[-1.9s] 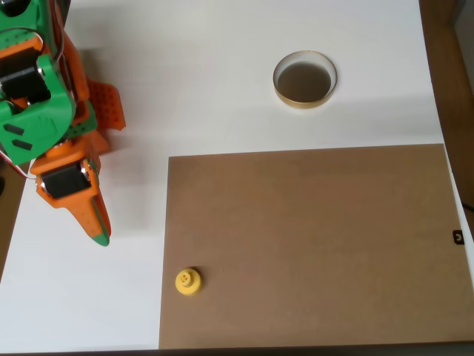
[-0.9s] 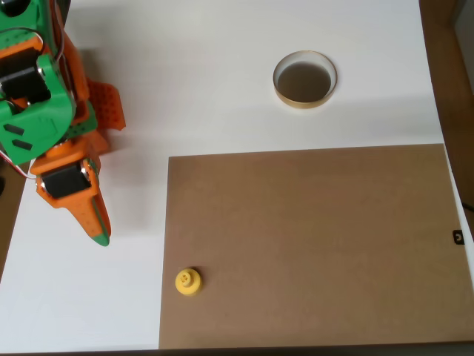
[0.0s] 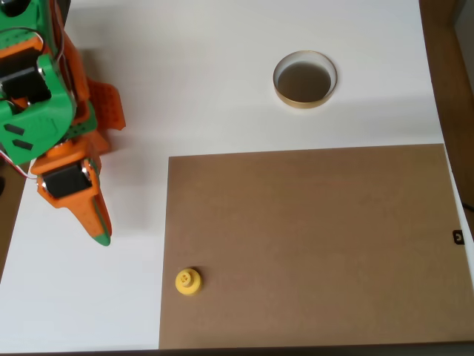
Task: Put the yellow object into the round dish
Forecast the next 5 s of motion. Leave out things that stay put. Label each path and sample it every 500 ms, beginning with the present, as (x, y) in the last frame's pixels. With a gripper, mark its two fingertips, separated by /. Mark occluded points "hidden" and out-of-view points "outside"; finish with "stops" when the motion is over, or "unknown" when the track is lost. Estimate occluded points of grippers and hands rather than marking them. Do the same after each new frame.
gripper: (108, 240)/(108, 243) (109, 240)/(109, 242) (109, 240)/(109, 242) (109, 240)/(109, 242) (100, 246)/(99, 259) (94, 243)/(91, 260) (121, 254)/(126, 283) (157, 246)/(174, 278) (163, 255)/(184, 292) (172, 261)/(194, 299) (178, 262)/(201, 299)

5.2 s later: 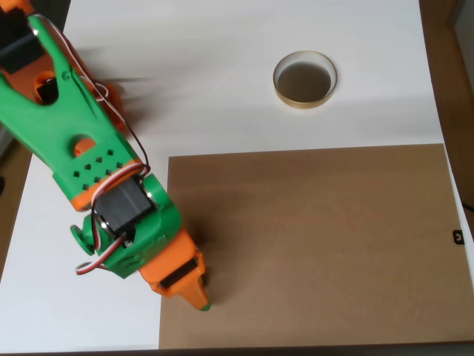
small yellow cylindrical piece: hidden hidden hidden hidden (188, 276) (199, 231) (235, 165) (260, 117) (274, 81) (285, 58) (295, 53)
gripper: (179, 265)/(202, 302) (179, 270)/(200, 305) (180, 270)/(191, 290) (181, 273)/(189, 286) (181, 273)/(189, 287) (200, 228)/(211, 238) (235, 166)/(250, 171) (256, 123)/(272, 124) (267, 87)/(283, 85) (279, 66)/(295, 62) (287, 72)/(301, 68)

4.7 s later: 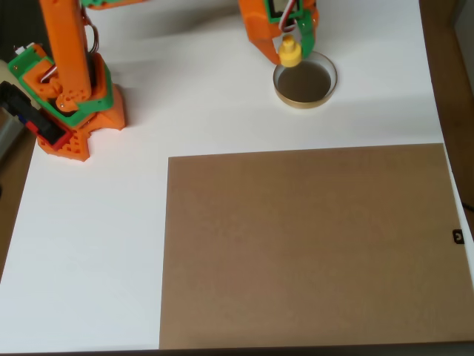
small yellow cylindrical piece: (290, 52) (299, 54) (306, 58) (305, 68) (308, 73) (313, 73) stops
gripper: (283, 64)/(298, 59) (292, 73)/(306, 70) (298, 66)/(313, 63) (298, 69)/(312, 65) (296, 73)/(327, 67) (308, 75)/(344, 68) (323, 128)/(367, 130) (268, 227)/(305, 248) (228, 268)/(256, 300) (188, 290)/(207, 329) (169, 285)/(182, 322)

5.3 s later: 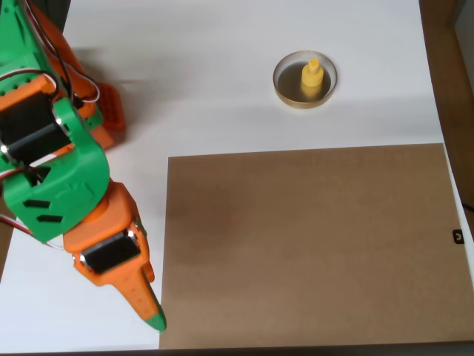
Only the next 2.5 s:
gripper: (154, 287)/(163, 324) (159, 262)/(169, 294) (138, 259)/(142, 289) (130, 253)/(131, 286) (130, 240)/(132, 270) (121, 237)/(120, 266)

